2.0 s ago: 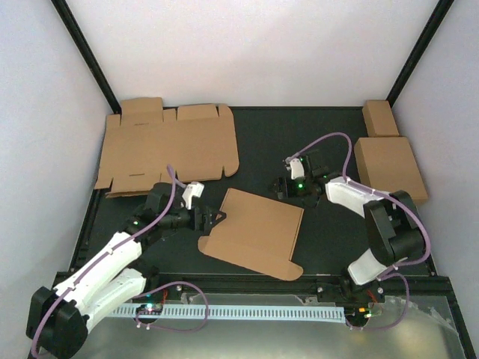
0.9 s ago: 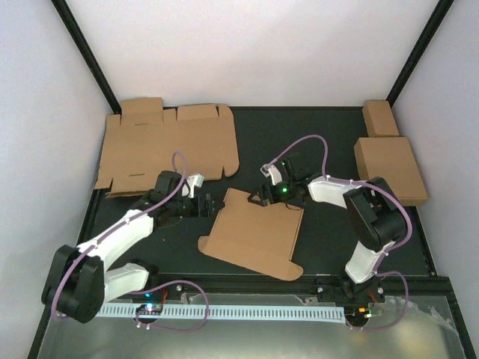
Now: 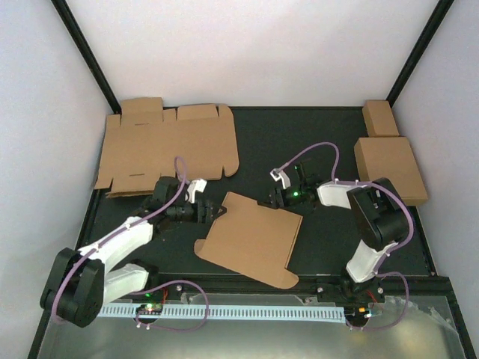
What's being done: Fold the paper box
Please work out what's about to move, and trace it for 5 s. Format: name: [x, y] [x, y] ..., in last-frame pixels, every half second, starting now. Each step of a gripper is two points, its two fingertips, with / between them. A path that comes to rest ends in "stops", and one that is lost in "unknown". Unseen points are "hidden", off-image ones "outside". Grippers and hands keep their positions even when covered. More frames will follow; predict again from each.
brown cardboard box with lid flap: [251, 239] [253, 235] [255, 228] stops
robot's left gripper: [214, 209]/[226, 210] [220, 209]/[230, 213] [232, 212]/[238, 226] [236, 229]/[237, 246] [246, 264]/[246, 286] [241, 274]/[248, 295] [239, 263]/[249, 285] [237, 253]/[250, 272] [228, 258]/[241, 273] [228, 276]/[228, 276] [228, 275]/[229, 275]
robot's right gripper: [258, 202]/[265, 202] [259, 201]/[265, 200] [261, 194]/[267, 193] stops

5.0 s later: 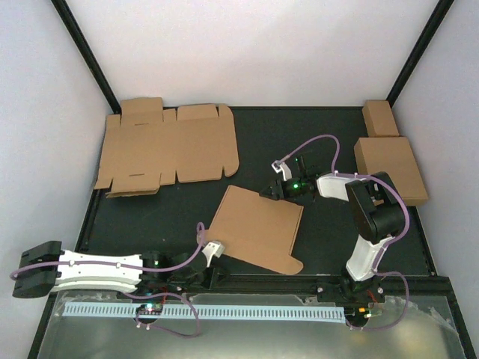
brown cardboard box with lid flap: [254, 229] [254, 229] [254, 230] [256, 230] [255, 228] [254, 221] [253, 217] [255, 209] [258, 199] [260, 189] [265, 186]
robot's left gripper: [229, 275]/[229, 275] [231, 269]/[231, 269] [231, 266]/[231, 266] [231, 266]/[231, 266] [232, 268]/[232, 268] [232, 267]/[232, 267] [233, 263]/[233, 263] [228, 260]/[228, 260] [227, 252]/[227, 252] [229, 235]/[229, 235] [252, 206]/[252, 206]
robot's right gripper: [261, 194]/[267, 193] [261, 194]/[267, 193] [262, 193]/[270, 192] [268, 184]/[275, 183] [267, 198]/[267, 198] [267, 191]/[267, 191] [268, 187]/[268, 187] [270, 181]/[270, 181] [271, 177]/[271, 177] [273, 170]/[273, 170] [275, 171]/[275, 171]

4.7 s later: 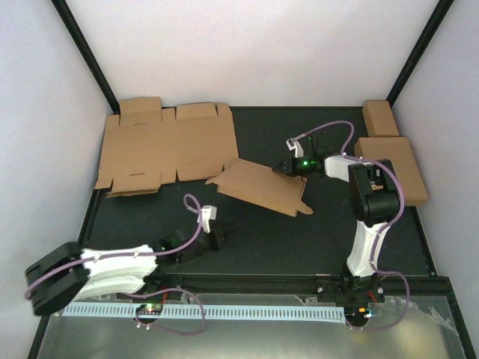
brown cardboard box with lid flap: [261, 186] [267, 185] [273, 185] [275, 185] [270, 189] [267, 191] stops
robot's left gripper: [232, 228]/[232, 228] [260, 194]/[260, 194] [273, 185]/[273, 185] [261, 208]/[261, 208] [250, 213]/[250, 213] [243, 212]/[243, 212] [236, 212]/[236, 212] [232, 213]/[232, 213] [228, 213]/[229, 213] stops
robot's right gripper: [274, 169]/[274, 169] [275, 175]/[275, 175] [272, 183]/[272, 183] [271, 194]/[272, 194] [272, 190]/[275, 190] [282, 183]/[287, 183] [295, 178]/[301, 177] [304, 182]/[311, 181] [292, 201]/[312, 198] [296, 187]/[323, 184] [273, 177]/[302, 167]

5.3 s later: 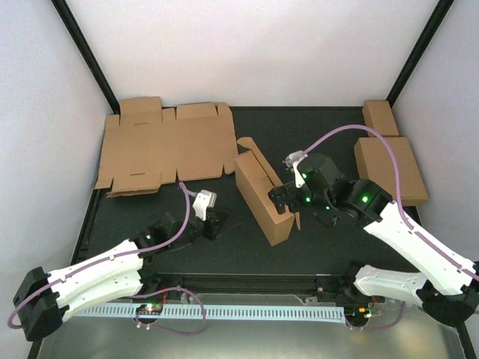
brown cardboard box with lid flap: [266, 191] [266, 191] [266, 191] [267, 192] [267, 193] [267, 193] [267, 194] [257, 192] [228, 201] [221, 222] [217, 229]
robot's left gripper: [226, 213]/[228, 214] [215, 190]/[220, 191] [212, 170]/[229, 171] [231, 158]/[243, 160] [234, 158]/[245, 161] [237, 161]/[247, 163] [235, 160]/[246, 163] [214, 149]/[229, 157] [169, 148]/[189, 163] [151, 160]/[173, 174] [164, 168]/[186, 179]
robot's right gripper: [270, 195]/[298, 183] [280, 212]/[308, 201] [281, 224]/[306, 214] [277, 222]/[300, 212] [272, 222]/[299, 208] [269, 225]/[297, 210] [273, 225]/[296, 214] [277, 224]/[293, 213] [263, 230]/[274, 212] [258, 243]/[262, 222] [253, 249]/[260, 219]

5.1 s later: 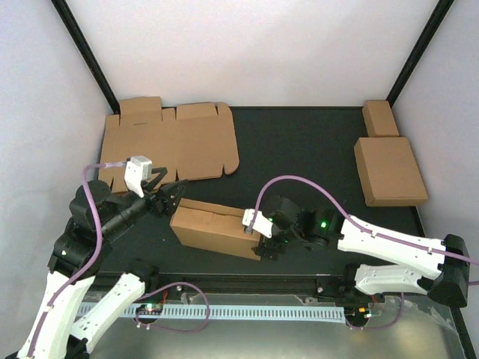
brown cardboard box with lid flap: [216, 229] [219, 228] [220, 227] [220, 227] [220, 227] [221, 227] [220, 228] [219, 230] [218, 233] [221, 232] [231, 230]
robot's left gripper: [167, 169]/[188, 180] [167, 169]/[189, 180] [164, 168]/[187, 178] [155, 175]/[179, 181] [181, 170]/[200, 185] [213, 192]/[218, 212] [221, 197]/[223, 214] [224, 203]/[224, 212] [224, 211]/[224, 212] [226, 212]/[226, 213] [234, 209]/[234, 209]
robot's right gripper: [253, 249]/[261, 217] [256, 243]/[265, 211] [257, 233]/[270, 202] [219, 241]/[228, 210] [227, 277]/[235, 251] [231, 287]/[240, 264] [228, 290]/[237, 267] [222, 290]/[232, 268] [224, 289]/[234, 267] [230, 287]/[239, 266] [239, 282]/[249, 263]

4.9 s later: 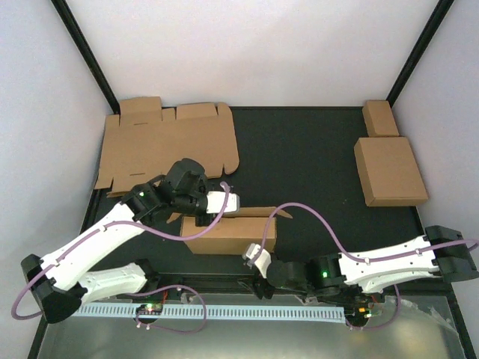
brown cardboard box with lid flap: [230, 231] [237, 226] [241, 224] stops
robot's left gripper: [233, 209]/[233, 210] [240, 203]/[240, 204] [244, 201]/[244, 203] [246, 198]/[246, 208] [244, 196]/[246, 210] [194, 169]/[215, 191] [162, 184]/[192, 197] [162, 189]/[192, 200] [169, 192]/[196, 202] [178, 198]/[201, 206] [183, 209]/[193, 213]
robot's right gripper: [239, 282]/[249, 263] [238, 280]/[248, 263] [241, 275]/[251, 260] [241, 275]/[251, 259] [239, 273]/[248, 256] [241, 252]/[251, 236] [236, 237]/[249, 220] [240, 226]/[263, 208] [242, 232]/[264, 212] [238, 237]/[260, 216] [233, 238]/[256, 218]

